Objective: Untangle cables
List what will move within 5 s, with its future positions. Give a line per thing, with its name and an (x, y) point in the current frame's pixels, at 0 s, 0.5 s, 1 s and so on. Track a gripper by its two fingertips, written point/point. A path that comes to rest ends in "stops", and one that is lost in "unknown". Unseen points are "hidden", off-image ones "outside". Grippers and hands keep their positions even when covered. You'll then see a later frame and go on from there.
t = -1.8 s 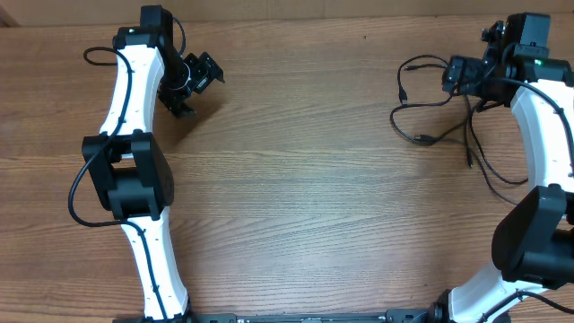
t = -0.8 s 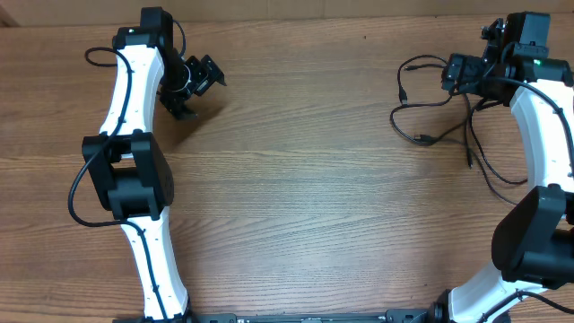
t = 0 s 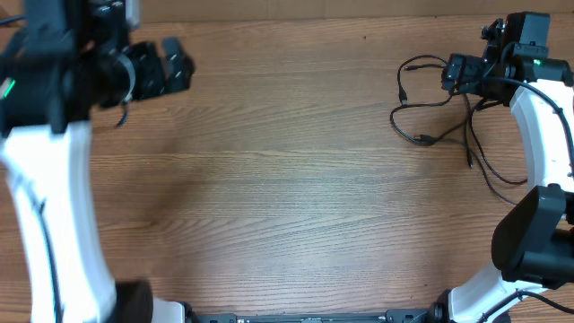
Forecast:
robot's left gripper: (135, 84)/(187, 69) (117, 118)/(173, 103) (196, 135)/(242, 129) (238, 151)/(279, 149) (235, 163)/(275, 157) (237, 191)/(271, 169) (243, 184)/(276, 162) (234, 174)/(271, 158) (221, 183)/(256, 173) (209, 192)/(244, 184) (199, 202)/(234, 195)

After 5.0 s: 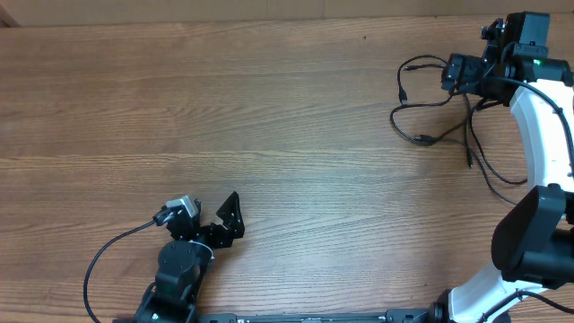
robot's left gripper: (199, 202)/(234, 195) (174, 194)/(214, 187) (169, 191)/(214, 189) stops
robot's right gripper: (446, 76)/(490, 83) (446, 76)/(490, 83) (446, 76)/(490, 83) (446, 76)/(490, 83) (446, 76)/(490, 83) (451, 69)/(497, 76) (516, 66)/outside (477, 112)/(546, 112) (438, 149)/(497, 143) (422, 171)/(474, 163) (412, 182)/(460, 177)

